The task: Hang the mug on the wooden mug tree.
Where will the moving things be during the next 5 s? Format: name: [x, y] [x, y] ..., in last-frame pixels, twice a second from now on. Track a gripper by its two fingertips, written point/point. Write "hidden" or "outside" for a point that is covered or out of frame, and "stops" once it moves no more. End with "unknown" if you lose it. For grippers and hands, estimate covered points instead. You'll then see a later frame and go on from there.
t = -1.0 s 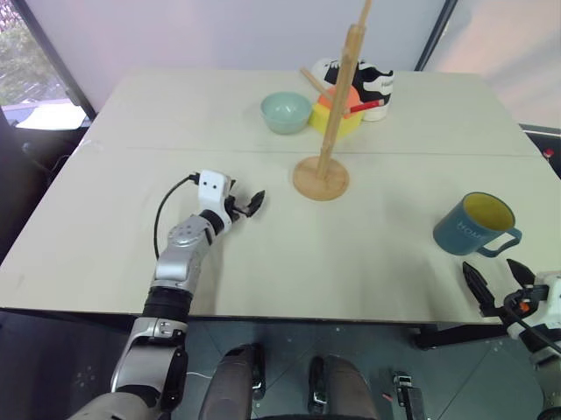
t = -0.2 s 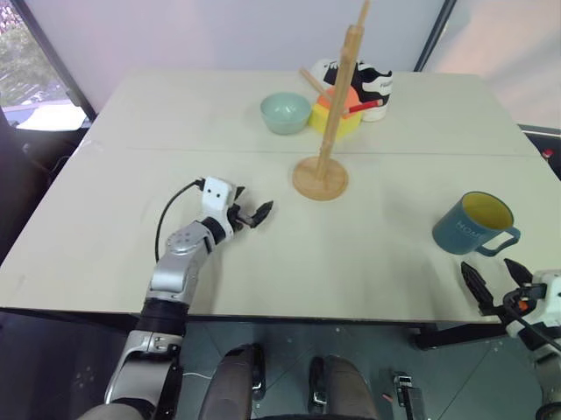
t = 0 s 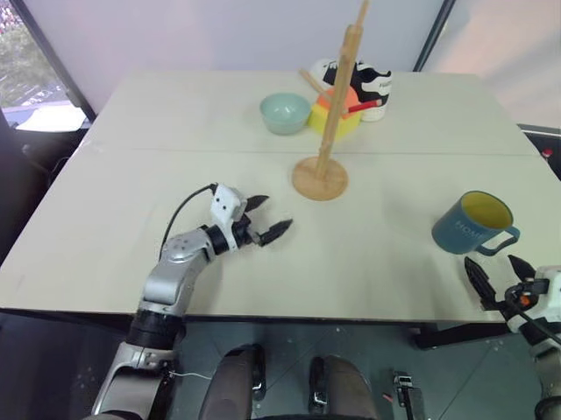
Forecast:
blue mug with yellow interior: [474, 223] [474, 223] [474, 223] [465, 220] [432, 210] [360, 142] [348, 135] [337, 129] [329, 130] [327, 138] [329, 138]
left gripper: [269, 196]/[293, 220] [298, 228]/[313, 265] [301, 228]/[316, 265] [298, 225]/[314, 263] [286, 214]/[303, 249] [254, 181]/[275, 211] [248, 180]/[271, 209] [242, 178]/[266, 207] [239, 172]/[265, 201] [229, 171]/[257, 198] [196, 180]/[228, 194]
right gripper: [465, 256]/[508, 255] [480, 251]/[528, 253] [482, 244]/[530, 248] [482, 237]/[501, 239] [455, 212]/[461, 209] [380, 129]/[384, 124] [367, 123]/[370, 117] [354, 116]/[357, 110] [347, 115]/[353, 105] [358, 129]/[376, 102] [393, 158]/[420, 144]

